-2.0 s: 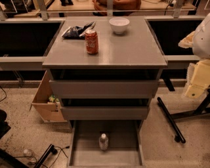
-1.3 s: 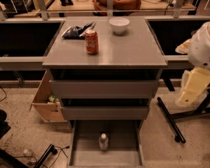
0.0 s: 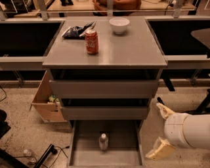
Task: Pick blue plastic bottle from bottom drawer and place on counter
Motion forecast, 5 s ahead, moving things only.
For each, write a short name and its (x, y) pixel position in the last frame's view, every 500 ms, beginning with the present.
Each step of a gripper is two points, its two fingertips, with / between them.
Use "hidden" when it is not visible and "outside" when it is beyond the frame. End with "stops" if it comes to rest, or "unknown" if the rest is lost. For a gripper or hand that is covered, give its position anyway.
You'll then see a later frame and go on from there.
robot gripper: (147, 157)/(157, 104) (145, 150)/(158, 100) (137, 151)/(152, 104) (121, 155)/(138, 113) (110, 152)/(127, 115) (107, 150)/(125, 116) (106, 149)/(123, 116) (108, 148)/(120, 117) (107, 149)/(117, 119) (106, 150)/(114, 121) (103, 150)/(112, 123)

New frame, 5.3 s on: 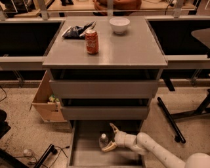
clear plastic bottle: (104, 142) (104, 142) (104, 142) (103, 142) (103, 142) (106, 138) (117, 128) (124, 124) (114, 131) (103, 134) (101, 135)
robot gripper: (102, 150)/(110, 123) (100, 151)/(108, 127) (98, 150)/(105, 130) (98, 147)/(103, 131) (98, 145)/(101, 133) (100, 138)/(103, 129) (110, 127)/(115, 119) (116, 122)/(123, 113) (104, 129)/(112, 117) (91, 133)/(101, 118) (87, 135)/(97, 118)

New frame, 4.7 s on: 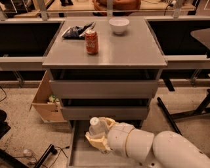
clear plastic bottle: (100, 136) (101, 135) (107, 127) (120, 109) (141, 77) (154, 51) (161, 33) (153, 31) (146, 30) (144, 32) (142, 33)
robot gripper: (87, 135)/(97, 118) (87, 135)/(97, 118) (93, 125)/(103, 110) (105, 103)/(116, 91) (128, 68)/(139, 60) (143, 42)/(153, 37) (152, 24)/(161, 20) (145, 24)/(153, 20) (138, 23)/(146, 20) (136, 25)/(144, 21) (134, 26)/(142, 22)

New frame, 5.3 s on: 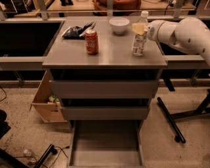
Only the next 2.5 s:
robot gripper: (133, 27)/(140, 23) (129, 28)/(141, 21) (125, 29)/(142, 20) (122, 29)/(143, 17) (124, 19)/(148, 9) (142, 11)/(165, 2)

